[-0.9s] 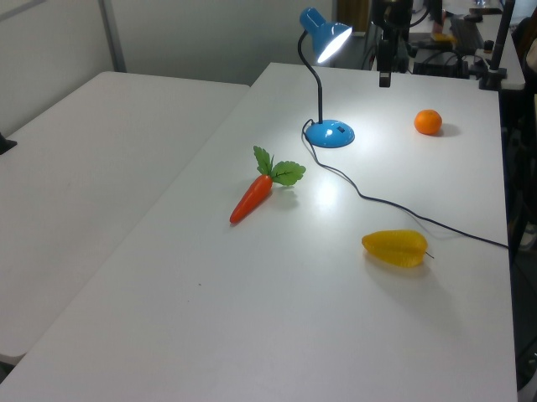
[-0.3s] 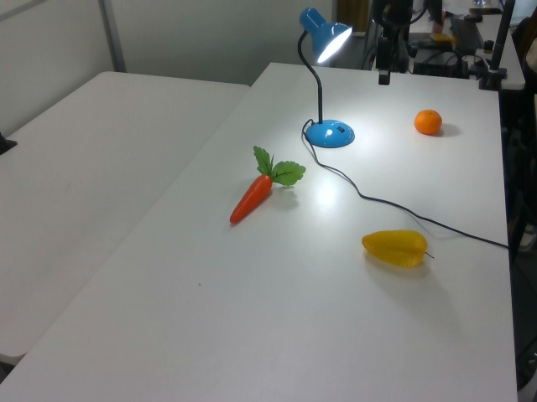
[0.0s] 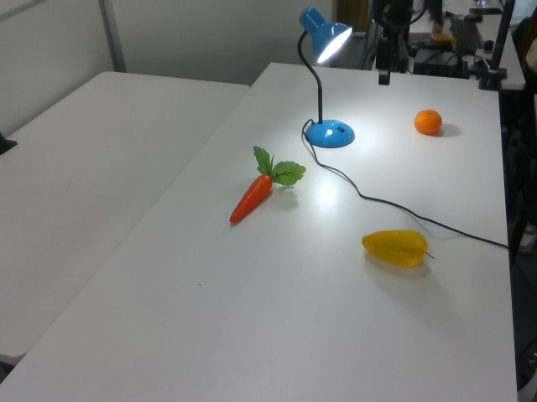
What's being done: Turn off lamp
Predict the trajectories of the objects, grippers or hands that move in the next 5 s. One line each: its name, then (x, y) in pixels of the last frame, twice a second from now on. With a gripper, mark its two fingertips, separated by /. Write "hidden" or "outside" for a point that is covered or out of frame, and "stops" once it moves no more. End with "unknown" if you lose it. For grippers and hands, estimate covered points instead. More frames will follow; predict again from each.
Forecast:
gripper: (392, 64)/(384, 83) (389, 76)/(385, 85) (388, 80)/(388, 80) (375, 99)/(375, 100) (367, 127)/(367, 127) (356, 133)/(356, 133) (348, 129)/(348, 130) (345, 127)/(344, 127) (344, 129)/(344, 129) (351, 136)/(351, 136) (353, 138)/(353, 138)

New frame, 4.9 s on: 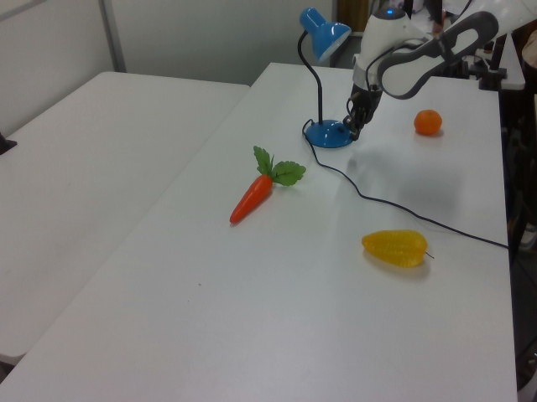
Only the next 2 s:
gripper: (353, 139)/(353, 139) (354, 123)/(354, 123) (376, 91)/(376, 91) (387, 81)/(385, 85) (392, 62)/(386, 81)

